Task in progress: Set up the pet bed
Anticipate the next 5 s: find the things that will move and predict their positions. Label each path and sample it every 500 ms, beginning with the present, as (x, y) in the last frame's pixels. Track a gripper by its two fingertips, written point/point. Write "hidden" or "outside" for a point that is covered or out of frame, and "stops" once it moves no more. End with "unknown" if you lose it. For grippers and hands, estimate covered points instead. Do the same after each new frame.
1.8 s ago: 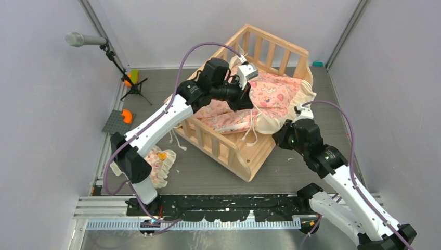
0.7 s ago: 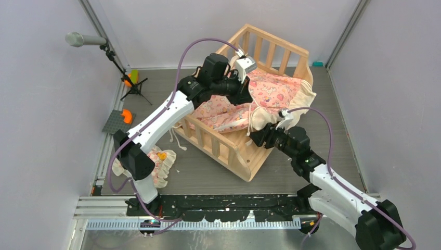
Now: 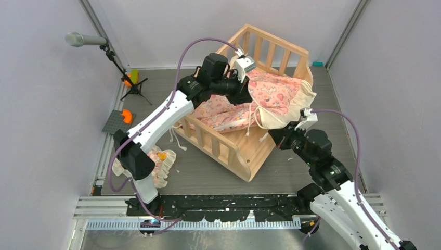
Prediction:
robot's left gripper: (251, 99)/(252, 100) (254, 105)/(254, 105) (255, 111)/(255, 111) (255, 110)/(256, 110) (256, 106)/(256, 107) (256, 108)/(256, 108) (256, 107)/(256, 108) (256, 108)/(257, 108) (251, 106)/(257, 113) (222, 96)/(234, 107) (200, 137)/(209, 145)
robot's right gripper: (270, 131)/(270, 131) (285, 153)/(286, 153) (283, 149)/(290, 151) (259, 122)/(264, 123) (246, 122)/(251, 121) (252, 117)/(257, 117) (251, 117)/(255, 117) (249, 117)/(250, 117) (242, 124)/(242, 124) (232, 132)/(232, 132) (223, 139)/(223, 139)

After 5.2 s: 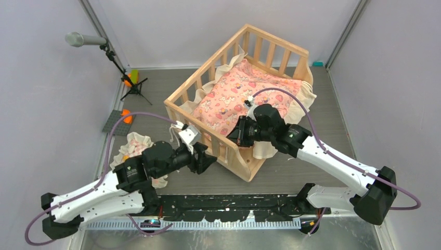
robot's left gripper: (208, 147)/(217, 157) (219, 148)/(229, 157) (218, 149)/(226, 155) (218, 151)/(226, 157) (221, 151)/(227, 155) (222, 152)/(222, 152) (215, 153)/(215, 154) (216, 150)/(216, 151) stops
robot's right gripper: (224, 143)/(224, 143) (223, 145)/(223, 145) (222, 146)/(222, 146) (221, 145)/(221, 145) (221, 145)/(221, 145) (223, 144)/(230, 146) (256, 147)/(259, 148) (257, 171)/(258, 172) (258, 157)/(258, 157) (258, 144)/(261, 144) (248, 146)/(255, 144)

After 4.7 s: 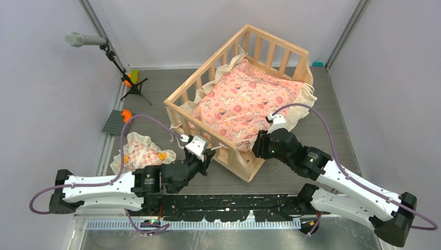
robot's right gripper: (251, 147)/(257, 146) (252, 148)/(256, 146) (249, 152)/(257, 148) (241, 152)/(250, 148) (244, 151)/(247, 150) (258, 157)/(259, 157) (259, 164)/(266, 163) (249, 161)/(257, 161) (244, 151)/(252, 152) (256, 147)/(262, 147) (271, 147)/(280, 147)

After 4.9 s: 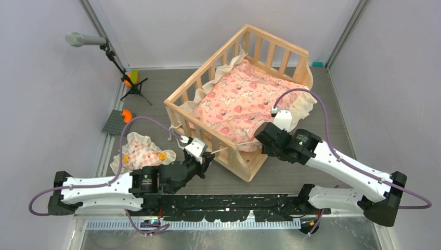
robot's left gripper: (213, 153)/(214, 153) (209, 151)/(210, 151) (211, 153)/(212, 153) (210, 153)/(210, 153) (209, 153)/(209, 154) (209, 153)/(209, 154) (211, 155)/(211, 156) (214, 170)/(214, 171) (220, 190)/(220, 191) (235, 175)/(235, 175) (243, 165)/(244, 165)
robot's right gripper: (266, 146)/(275, 147) (280, 149)/(286, 149) (276, 162)/(282, 163) (271, 159)/(282, 162) (266, 147)/(278, 152) (266, 152)/(274, 155) (272, 155)/(272, 155) (267, 170)/(267, 170) (249, 189)/(249, 189) (248, 178)/(248, 178) (255, 176)/(255, 176)

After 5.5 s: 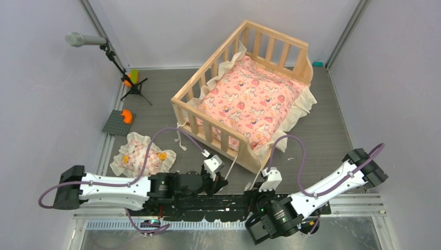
robot's left gripper: (227, 181)/(227, 182) (224, 192)/(225, 193) (225, 195)/(225, 195) (224, 195)/(225, 195) (226, 195)/(227, 196) (226, 195)/(226, 195) (225, 194)/(226, 195) (225, 193)/(225, 193) (224, 193)/(225, 194) (226, 190)/(226, 190) (226, 187)/(226, 187)
robot's right gripper: (247, 192)/(247, 192) (242, 203)/(243, 203) (239, 206)/(249, 204) (249, 188)/(258, 185) (254, 189)/(264, 185) (258, 185)/(267, 183) (254, 181)/(264, 180) (254, 179)/(261, 178) (256, 178)/(257, 178) (252, 183)/(252, 183) (239, 192)/(239, 192)

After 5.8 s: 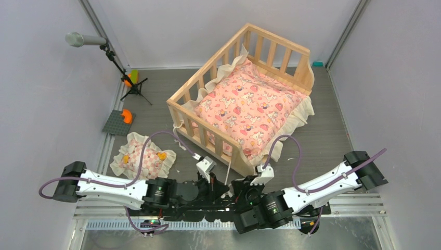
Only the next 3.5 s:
robot's left gripper: (228, 187)/(229, 187) (234, 190)/(234, 191) (235, 191)/(240, 195) (233, 190)/(243, 199) (236, 193)/(240, 197) (235, 194)/(241, 201) (232, 199)/(237, 205) (216, 184)/(223, 191)

